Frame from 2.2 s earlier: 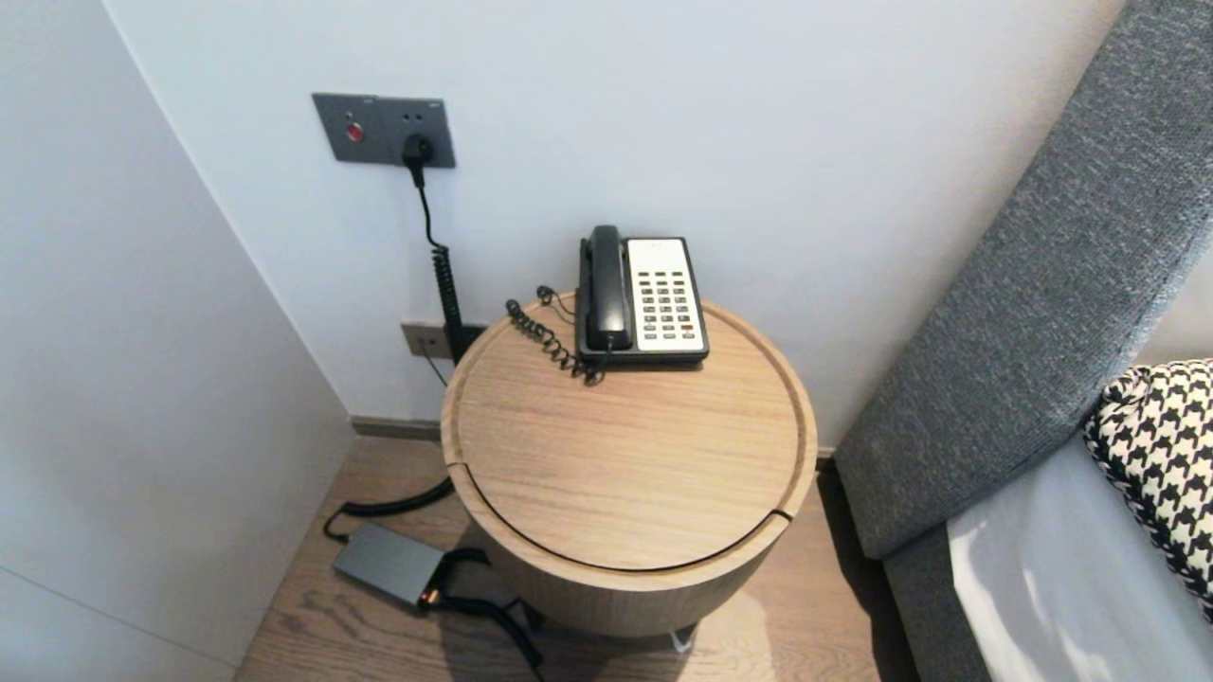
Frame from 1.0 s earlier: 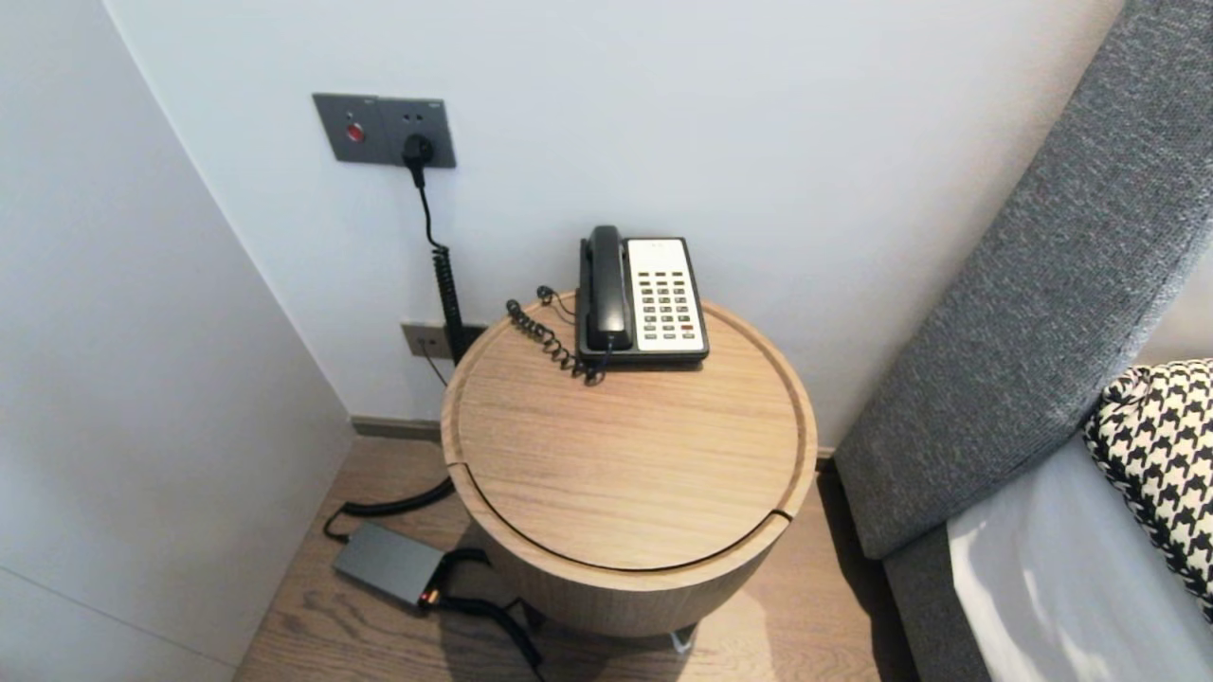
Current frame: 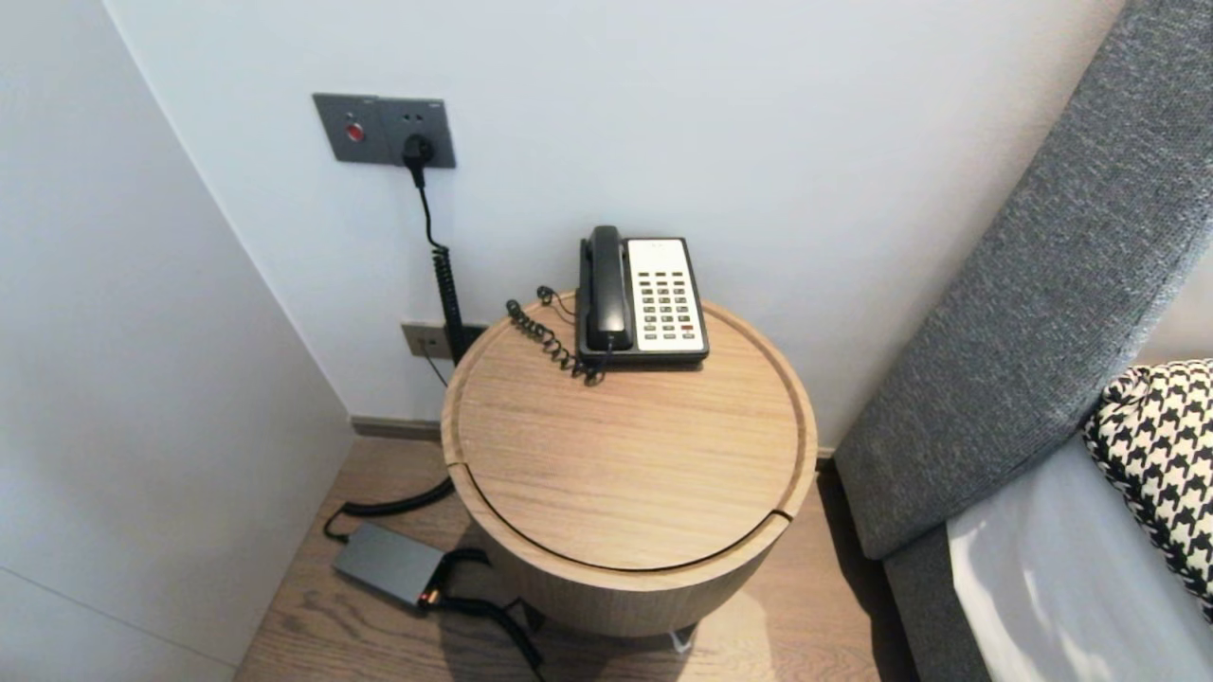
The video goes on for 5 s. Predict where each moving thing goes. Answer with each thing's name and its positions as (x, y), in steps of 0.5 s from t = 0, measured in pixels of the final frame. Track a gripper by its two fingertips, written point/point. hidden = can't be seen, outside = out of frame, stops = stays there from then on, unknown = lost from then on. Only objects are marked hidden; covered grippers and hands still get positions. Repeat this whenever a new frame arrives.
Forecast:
robot's left gripper: outside outside outside outside outside outside outside outside (221, 374)/(221, 372) (386, 415)/(387, 414) (450, 446)/(451, 445)

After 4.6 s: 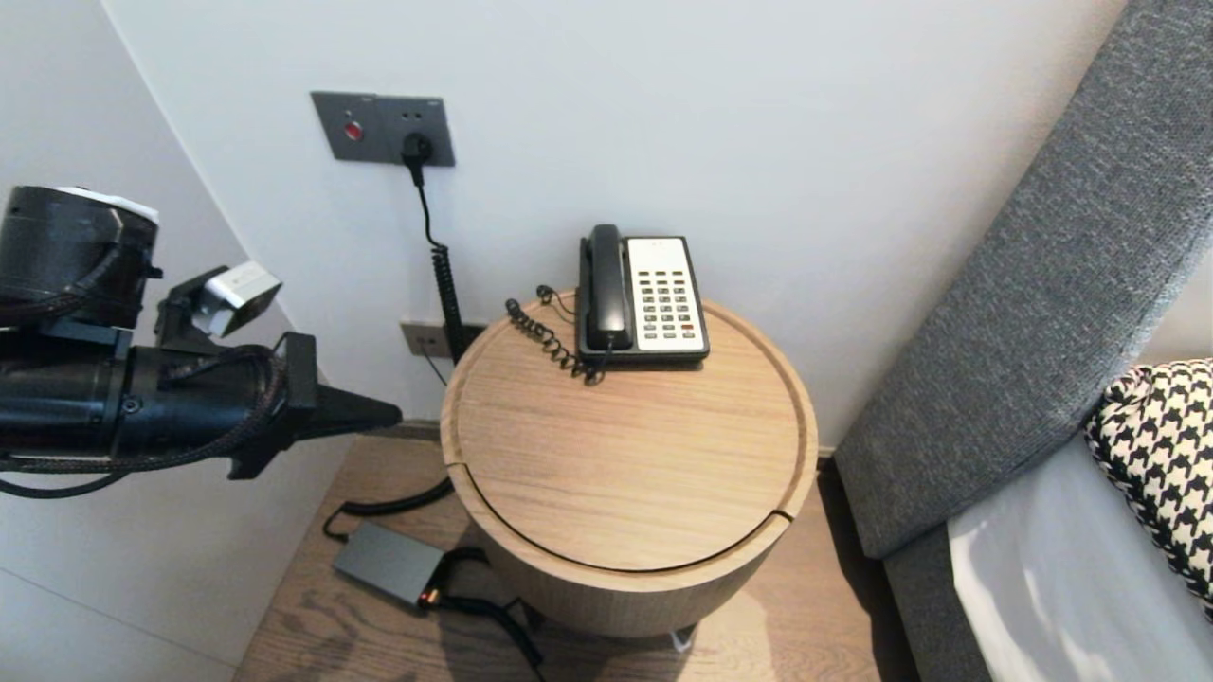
wooden drawer with curved front: (618, 523) (618, 523) (618, 523) (618, 523) (618, 525) (618, 527) (617, 544) (616, 561) (615, 572) (614, 583) (612, 595)
round white container: hidden hidden hidden hidden hidden hidden hidden (532, 552) (531, 562) (528, 575) (525, 587)
grey remote control: hidden hidden hidden hidden hidden hidden hidden (642, 552) (641, 562) (641, 575) (639, 585)
robot's left gripper: (400, 419)/(401, 418) (455, 452)/(456, 451) (468, 458)/(470, 457) (475, 471)/(476, 470) (481, 483)/(482, 482) (480, 494)/(481, 493) (478, 501)/(480, 501) (483, 521)/(485, 520) (487, 540)/(488, 539) (486, 561)/(488, 560) (485, 577)/(487, 577)

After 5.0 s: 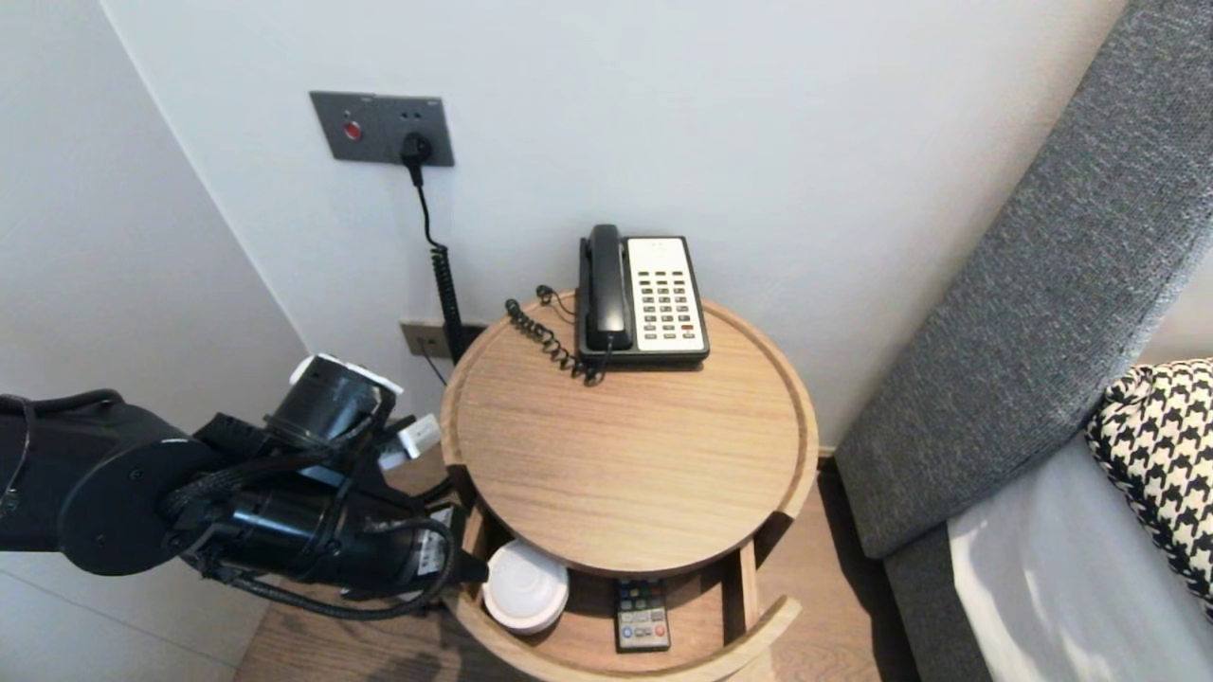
wooden drawer with curved front: (612, 595) (610, 613) (608, 626) (606, 639) (604, 652) (601, 665) stops
round white container: (525, 587) (520, 610) (515, 627) (511, 643) (507, 661) (502, 678) stops
grey remote control: (639, 585) (637, 607) (635, 620) (633, 633) (630, 646) (627, 658) stops
robot's left gripper: (485, 577)/(487, 577) (484, 604)/(486, 604) (482, 639)/(483, 639) (478, 659)/(480, 659) outside outside outside outside outside (477, 655)/(479, 655) (467, 630)/(469, 631)

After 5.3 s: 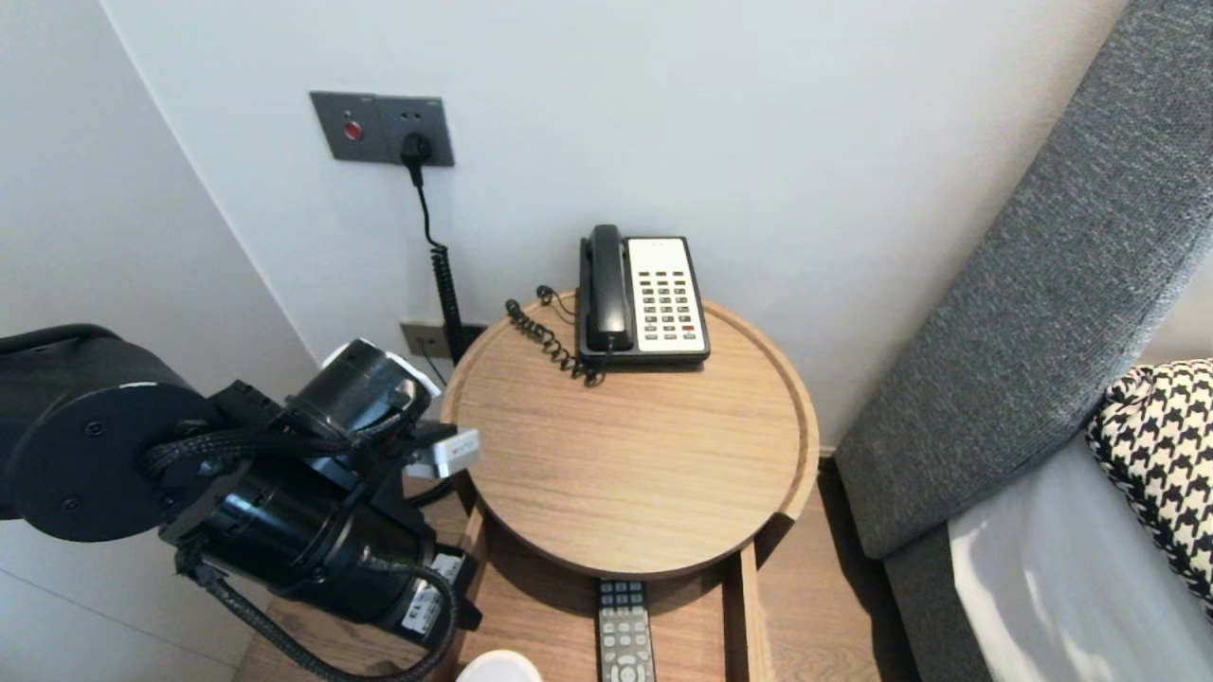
robot's left gripper: (476, 621)/(478, 622) (471, 628)/(473, 629) (455, 646)/(478, 654) (472, 633)/(555, 659) (461, 619)/(563, 655) (462, 633)/(572, 675) (466, 640)/outside (458, 659)/outside outside outside outside

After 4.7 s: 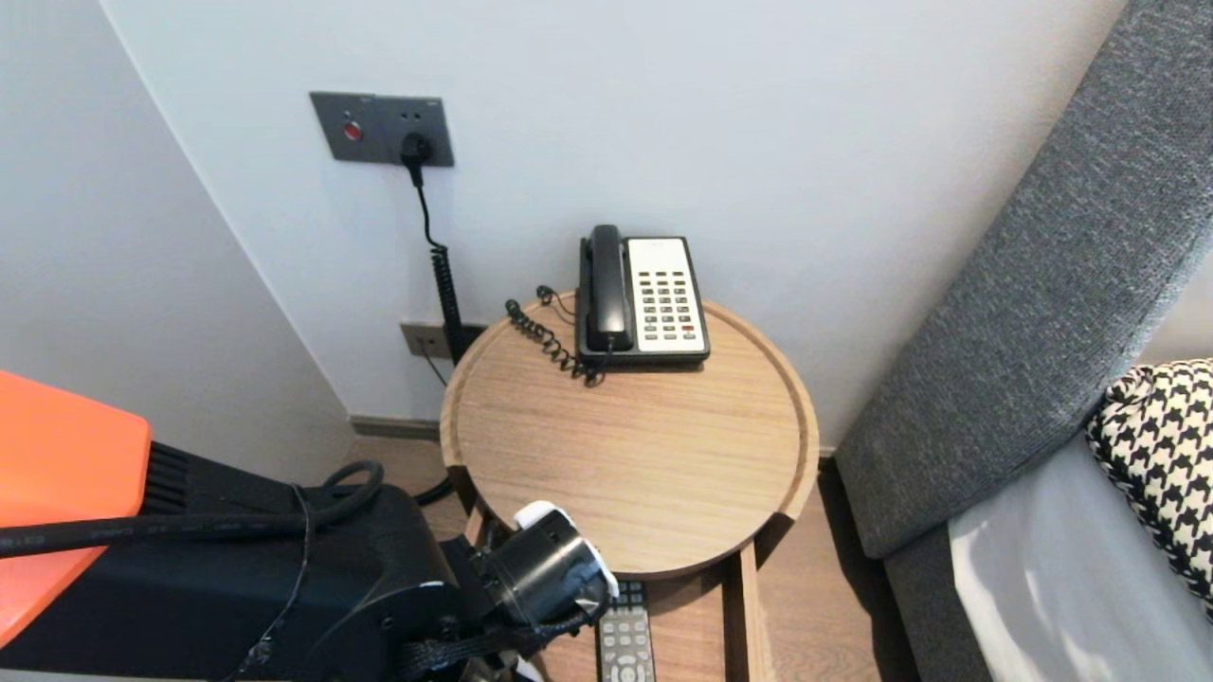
round white container: hidden hidden hidden hidden hidden hidden hidden (514, 652) (493, 585) (491, 472) (497, 468)
robot's left gripper: outside outside outside outside outside outside (483, 673)/outside (468, 660)/outside (441, 599)/(532, 625) (443, 478)/(538, 479) (453, 466)/(540, 465)

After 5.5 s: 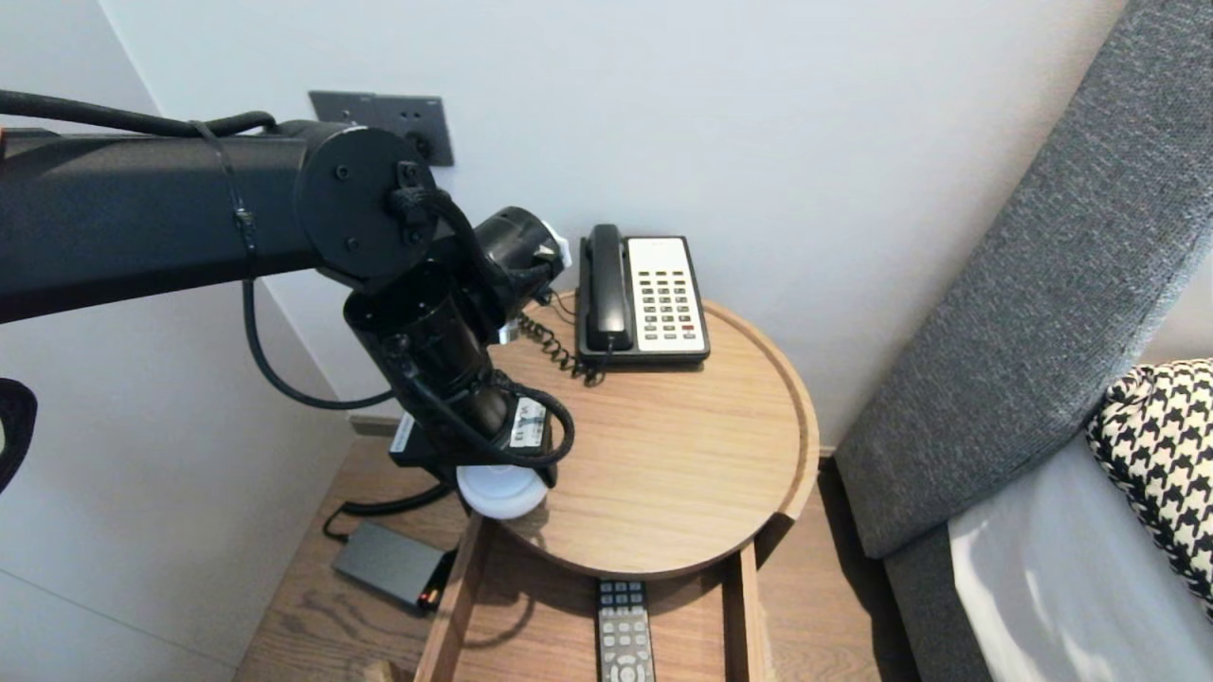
robot's left gripper: (464, 480)/(547, 479) (470, 479)/(550, 478) (463, 471)/(559, 468) (436, 432)/(544, 420) (382, 427)/(448, 419) (319, 547)/(321, 546) (356, 678)/(359, 679) outside (530, 657)/(532, 658) (551, 644)/(553, 644) (583, 624)/(585, 624)

